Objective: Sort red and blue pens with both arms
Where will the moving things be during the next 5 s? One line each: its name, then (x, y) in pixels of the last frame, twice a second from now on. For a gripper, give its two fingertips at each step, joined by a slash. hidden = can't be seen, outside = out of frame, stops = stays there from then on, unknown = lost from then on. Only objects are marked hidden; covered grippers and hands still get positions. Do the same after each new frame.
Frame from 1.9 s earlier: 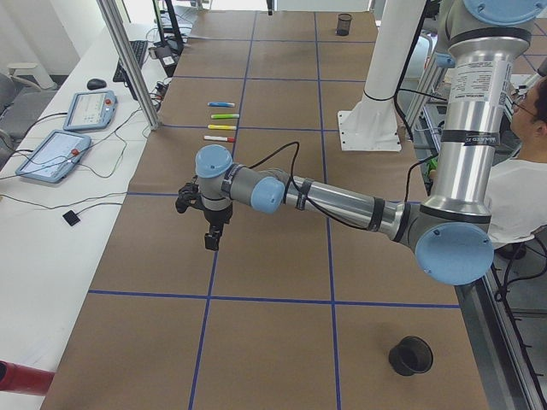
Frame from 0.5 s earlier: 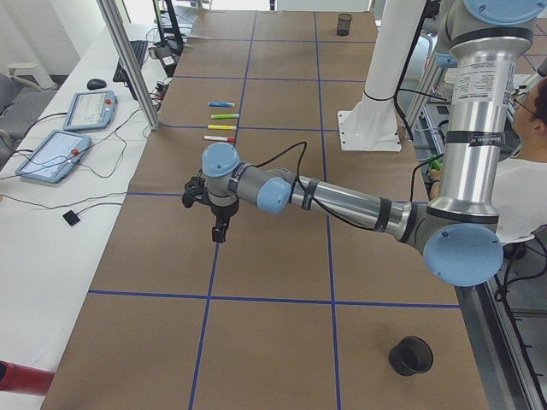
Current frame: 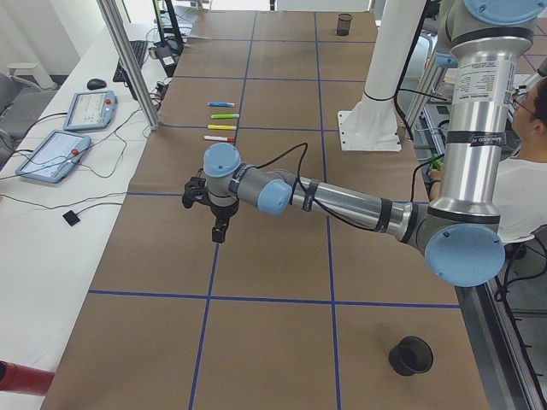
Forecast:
robot's left gripper: (221, 240)/(230, 215) (221, 240)/(229, 215) (219, 227)/(227, 203) (218, 181)/(226, 161) (211, 157)/(220, 141) (203, 143)/(211, 130) (202, 138)/(208, 127) (206, 141)/(212, 130) (208, 142)/(212, 133) (208, 143)/(212, 136) (208, 142)/(211, 138)
robot's right gripper: (272, 13)/(273, 5) (271, 14)/(271, 6) (271, 16)/(270, 9) (269, 20)/(268, 13) (266, 24)/(265, 17) (265, 25)/(264, 18) stops

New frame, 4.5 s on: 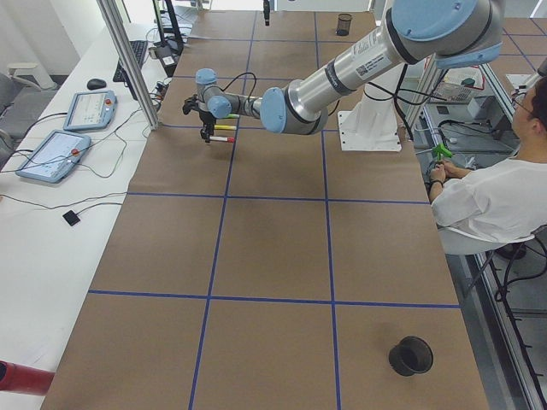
white pen with red cap: (220, 138) (218, 132) (216, 126) (214, 121) (206, 141) (224, 189) (243, 239) (270, 281) (305, 314) (340, 346) (371, 338)
robot's left gripper: (207, 143)/(212, 136) (208, 142)/(211, 138) (207, 133)/(208, 131) (202, 122)/(203, 119) (195, 141)/(196, 138) (194, 181)/(195, 178) (217, 237)/(217, 232) (259, 296)/(259, 290) (291, 339)/(290, 332) (333, 351)/(331, 344) (360, 342)/(358, 336)
robot's right gripper: (267, 28)/(266, 21) (267, 29)/(266, 22) (267, 29)/(266, 22) (265, 29)/(264, 22) (255, 37)/(256, 30) (252, 43)/(253, 36) stops

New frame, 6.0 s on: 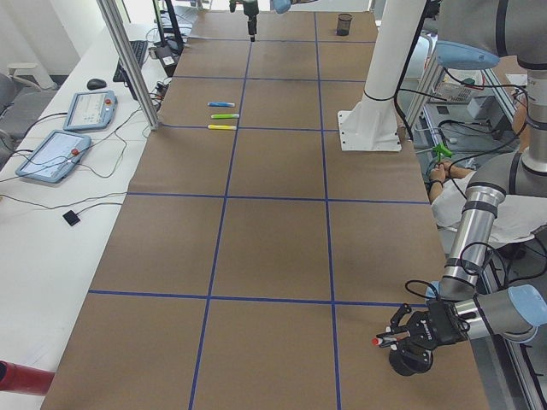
white pen with red cap: (387, 340) (395, 347) (402, 354) (409, 360) (411, 360) (413, 359) (413, 359) (412, 359) (411, 359) hidden hidden
robot's left gripper: (379, 345)/(377, 338) (385, 359)/(382, 352) (397, 363)/(394, 356) (405, 367)/(401, 360) (411, 363)/(407, 357) (412, 365)/(407, 359) (411, 366)/(406, 359) (415, 370)/(404, 355) (420, 377)/(397, 345) (415, 400)/(390, 362) outside/(374, 379)

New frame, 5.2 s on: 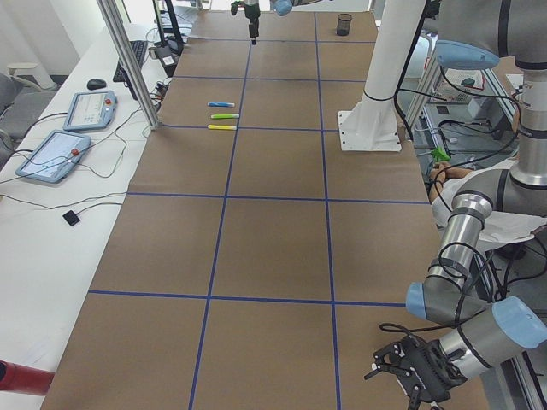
blue pen: (221, 104) (221, 104) (221, 104) (221, 104) (221, 104) (221, 104) (221, 104) (221, 104) (221, 102) (221, 86) (220, 71)
robot's left gripper: outside/(366, 380) (343, 408)/(329, 366) (283, 363)/(280, 327) (245, 318)/(247, 286) (224, 289)/(229, 259) (222, 282)/(228, 253) (224, 274)/(229, 246) stops
robot's right gripper: (254, 47)/(256, 40) (254, 47)/(256, 40) (254, 47)/(256, 40) (247, 52)/(249, 44) (229, 65)/(232, 58) (217, 87)/(222, 78) (213, 100)/(219, 92) (216, 107)/(220, 99) (216, 110)/(219, 104) (215, 105)/(216, 103) (213, 80)/(214, 79)

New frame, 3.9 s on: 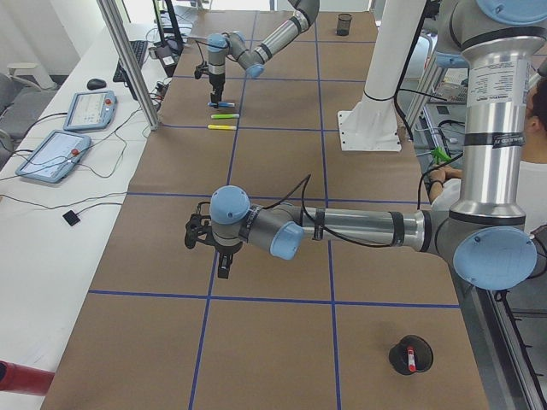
blue pen: (221, 104) (221, 88) (220, 73) (225, 53) (241, 34) (265, 18) hidden hidden hidden hidden hidden
robot's left gripper: (224, 272)/(230, 243) (224, 271)/(230, 243) (224, 271)/(230, 243) (224, 271)/(230, 243) (219, 260)/(224, 233) (222, 252)/(228, 226) stops
robot's right gripper: (216, 110)/(219, 103) (216, 107)/(217, 105) (212, 84)/(213, 82) (219, 56)/(220, 55) (234, 39)/(235, 38) (258, 23)/(259, 23) (283, 8)/(283, 7) outside outside outside outside

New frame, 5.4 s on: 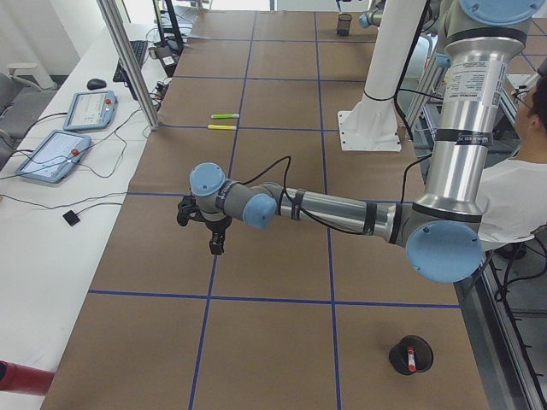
blue pen: (338, 4) (340, 8) (341, 10) (342, 14) (343, 20) stops
robot's right gripper: (334, 2)/(335, 1) (336, 6)/(336, 5) (336, 8)/(337, 7) (338, 11)/(338, 10) (338, 13)/(339, 12) (337, 11)/(340, 6) outside outside outside (268, 14)/(267, 10) (264, 26)/(263, 21)

